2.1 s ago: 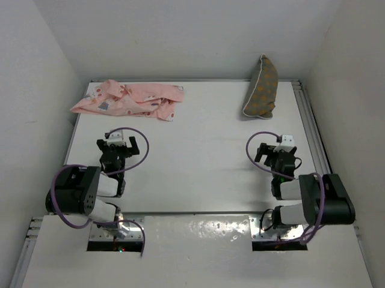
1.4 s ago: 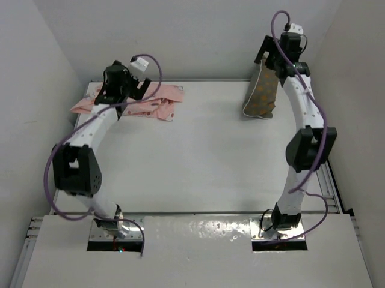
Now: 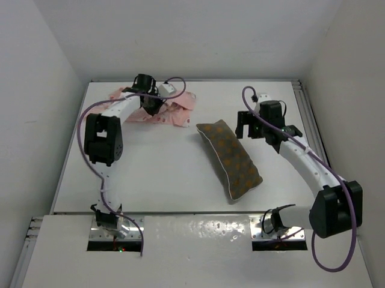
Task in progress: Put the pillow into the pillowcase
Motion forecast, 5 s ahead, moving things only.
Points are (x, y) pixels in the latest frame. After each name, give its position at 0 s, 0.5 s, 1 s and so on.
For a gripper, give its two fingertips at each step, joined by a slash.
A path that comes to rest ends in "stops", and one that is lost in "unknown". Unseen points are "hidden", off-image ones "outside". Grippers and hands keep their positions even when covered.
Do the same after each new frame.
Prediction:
brown polka-dot pillow: (231, 158) (231, 158) (231, 158) (231, 158) (231, 158) (231, 158) (231, 158) (231, 158) (231, 158) (230, 156) (228, 142)
pink bunny-print pillowcase: (146, 108) (159, 136) (159, 136) (154, 131) (141, 105) (144, 111) (149, 130) (148, 132) (147, 131) stops
robot's left gripper: (158, 112)/(159, 113) (136, 113)/(148, 128) (139, 112)/(154, 121) (136, 107)/(137, 108) (95, 61)/(96, 61) (90, 44)/(94, 45) (132, 98)/(149, 106) (182, 115)/(187, 121) (170, 131)/(174, 137) (168, 136)/(168, 137) (168, 122)/(168, 123)
robot's right gripper: (236, 131)/(257, 130) (205, 100)/(222, 101) (178, 129)/(195, 120) (188, 135)/(190, 132) (179, 115)/(179, 115) (180, 101)/(180, 100) (212, 104)/(230, 109) (222, 129)/(238, 131) (221, 142)/(239, 143) (221, 144)/(235, 143) (225, 134)/(227, 134)

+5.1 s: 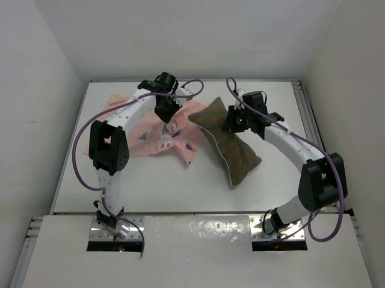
brown polka-dot pillow: (227, 140) (206, 139) (203, 155) (203, 152) (206, 140) (206, 143) (206, 144) (203, 144) (199, 144) (201, 150) (203, 154)
pink bunny-print pillowcase: (147, 128) (147, 128) (149, 127) (152, 129) (154, 128) (153, 132) (153, 130) (154, 129) (154, 127) (154, 124) (154, 123)
robot's left gripper: (168, 122)/(169, 123) (168, 113)/(169, 114) (178, 125)/(178, 126) (172, 126)/(173, 127) (175, 130)/(175, 131) (172, 128)/(177, 137) (180, 109)/(189, 119) (180, 120)/(181, 121) (182, 115)/(183, 116) (197, 112)/(197, 114) (179, 122)/(184, 128)
robot's right gripper: (223, 128)/(225, 128) (202, 131)/(204, 131) (192, 139)/(194, 138) (195, 136)/(197, 135) (195, 123)/(197, 123) (190, 131)/(206, 131) (203, 117)/(220, 120) (193, 135)/(194, 136) (192, 134)/(192, 134) (193, 131)/(194, 131) (196, 138)/(211, 138)

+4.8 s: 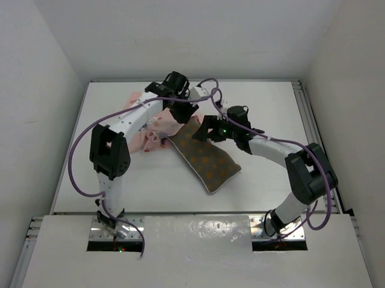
pink bunny-print pillowcase: (154, 123) (154, 123) (154, 122) (154, 120) (155, 120) (157, 123) (159, 127) (161, 128) (162, 133) (163, 134) (164, 129)
robot's left gripper: (185, 118)/(188, 122) (178, 121)/(183, 127) (184, 124)/(185, 125) (186, 116)/(187, 117) (184, 118)/(186, 120) (179, 126)/(180, 127) (185, 124)/(186, 125) (180, 126)/(181, 127) (189, 138)/(190, 139) (188, 136)/(192, 146) (176, 150)/(177, 152)
robot's right gripper: (193, 136)/(206, 136) (193, 135)/(209, 135) (193, 137)/(203, 138) (195, 134)/(195, 134) (197, 136)/(197, 136) (197, 139)/(198, 139) (191, 135)/(192, 135) (194, 135)/(195, 134) (194, 134)/(195, 134) (188, 129)/(200, 131) (220, 118)/(226, 119)

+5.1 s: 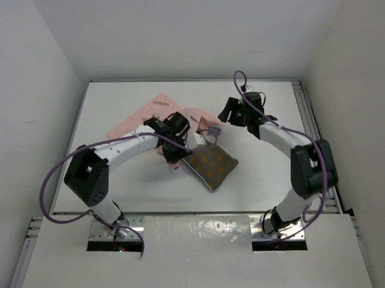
brown polka-dot pillow: (206, 157) (206, 157) (203, 156) (201, 146) (199, 155) (199, 155) (199, 155) (199, 155) (201, 155) (206, 160) (209, 160)
pink bunny-print pillowcase: (165, 127) (165, 127) (162, 127) (146, 151) (143, 163) (143, 163) (143, 163) (143, 163) (156, 153) stops
robot's left gripper: (174, 157)/(175, 162) (166, 162)/(176, 173) (176, 167)/(177, 168) (185, 167)/(185, 168) (194, 156)/(197, 171) (166, 131)/(174, 138) (169, 133)/(180, 140) (178, 134)/(179, 135) (201, 138)/(201, 139) (185, 141)/(187, 144) (188, 125)/(196, 136)
robot's right gripper: (219, 117)/(230, 119) (216, 144)/(233, 145) (200, 158)/(214, 154) (198, 134)/(199, 134) (199, 147)/(200, 148) (201, 143)/(217, 145) (216, 147)/(234, 149) (211, 156)/(221, 158) (210, 150)/(211, 150) (214, 159)/(230, 159) (204, 139)/(219, 138)

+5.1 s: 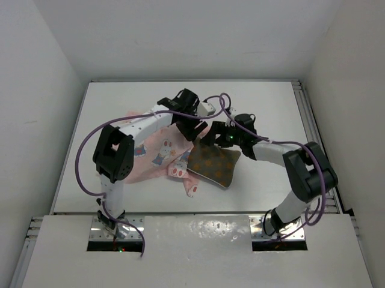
brown polka-dot pillow: (209, 160) (204, 159) (199, 158) (198, 160) (199, 161) (200, 161) (202, 162) (202, 161) (203, 159) (205, 158) (206, 160)
pink bunny-print pillowcase: (156, 153) (161, 146) (168, 134) (171, 130) (172, 131) (172, 131) (170, 132) (171, 133) (171, 136) (172, 134) (173, 128)
robot's left gripper: (187, 129)/(194, 139) (193, 135)/(194, 137) (200, 125)/(200, 127) (197, 123)/(204, 135) (199, 133)/(200, 134) (199, 125)/(200, 126) (191, 133)/(193, 136) (188, 128)/(190, 130) (200, 140)/(200, 141) (196, 138)/(199, 148) (186, 178)/(186, 184)
robot's right gripper: (201, 141)/(214, 141) (196, 148)/(197, 148) (192, 137)/(192, 137) (194, 141)/(194, 142) (196, 145)/(196, 145) (198, 139)/(198, 140) (198, 146)/(198, 146) (198, 146)/(198, 146) (193, 140)/(193, 140) (196, 143)/(207, 149) (226, 129)/(233, 132)

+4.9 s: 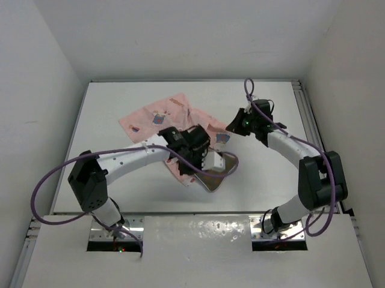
brown polka-dot pillow: (206, 160) (206, 160) (206, 160) (215, 141) (210, 124) (210, 129) (210, 137) (208, 140) (210, 142) (210, 142) (205, 146)
pink bunny-print pillowcase: (173, 128) (173, 128) (173, 128) (184, 117) (191, 127) (195, 133) (198, 139) (196, 139) (200, 139) (200, 141) (196, 145)
robot's left gripper: (191, 172)/(190, 174) (185, 176)/(185, 190) (189, 179)/(189, 180) (194, 138)/(194, 139) (181, 109)/(182, 110) (180, 108)/(181, 110) (179, 95)/(180, 95) (194, 86)/(195, 87) (197, 93)/(204, 99) (182, 153)/(183, 155) (178, 114)/(185, 120)
robot's right gripper: (226, 129)/(227, 129) (220, 133)/(233, 139) (223, 134)/(223, 135) (232, 125)/(232, 125) (240, 119)/(241, 119) (235, 131)/(235, 131) (227, 133)/(227, 133) (193, 158)/(202, 154) (237, 117)/(238, 117) (225, 129)/(225, 129) (207, 160)/(207, 159)

